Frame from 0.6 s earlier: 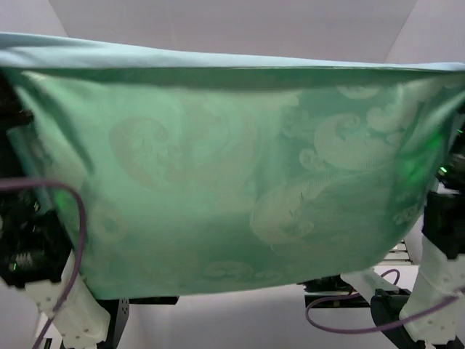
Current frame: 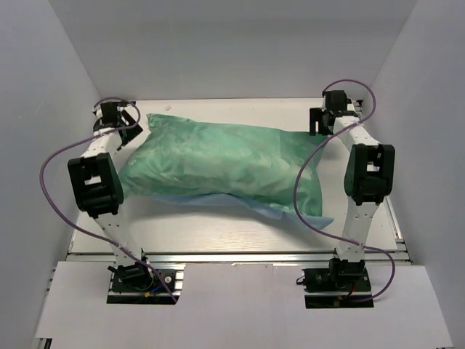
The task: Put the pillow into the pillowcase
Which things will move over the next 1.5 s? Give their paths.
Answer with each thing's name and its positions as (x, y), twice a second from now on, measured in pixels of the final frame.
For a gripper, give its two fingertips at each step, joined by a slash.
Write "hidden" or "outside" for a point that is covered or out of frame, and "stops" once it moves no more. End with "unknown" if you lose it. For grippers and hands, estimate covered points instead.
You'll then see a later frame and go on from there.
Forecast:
green pillowcase with pillow: (227, 166) (227, 181) (226, 184) (226, 185)
robot's left gripper: (120, 146)/(137, 132) (92, 106)/(112, 89) (93, 126)/(113, 109) (95, 145)/(114, 127)
robot's right gripper: (316, 133)/(337, 132) (333, 98)/(359, 100) (309, 131)/(330, 133) (321, 137)/(345, 142)

